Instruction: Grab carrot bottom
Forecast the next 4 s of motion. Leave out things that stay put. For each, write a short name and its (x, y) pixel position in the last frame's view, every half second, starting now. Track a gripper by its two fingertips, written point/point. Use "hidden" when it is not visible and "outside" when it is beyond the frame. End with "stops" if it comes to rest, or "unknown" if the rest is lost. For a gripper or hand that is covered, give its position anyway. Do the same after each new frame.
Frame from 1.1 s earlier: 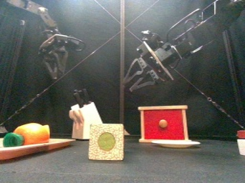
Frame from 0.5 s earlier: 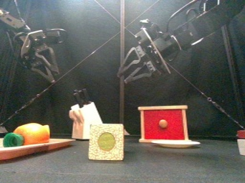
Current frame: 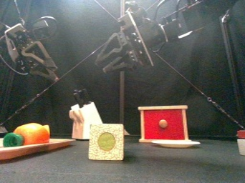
robot's left gripper: (55, 74)/(52, 61) (54, 68)/(48, 53) (52, 70)/(46, 56) (53, 71)/(48, 57) (53, 72)/(48, 58) (52, 73)/(47, 59) (52, 74)/(47, 60) stops
robot's right gripper: (101, 55)/(111, 67) (69, 59)/(81, 75) (57, 81)/(69, 94) (42, 94)/(56, 106) (43, 107)/(57, 116) (41, 117)/(56, 125) (42, 123)/(56, 130) (39, 120)/(54, 128) (39, 123)/(52, 130)

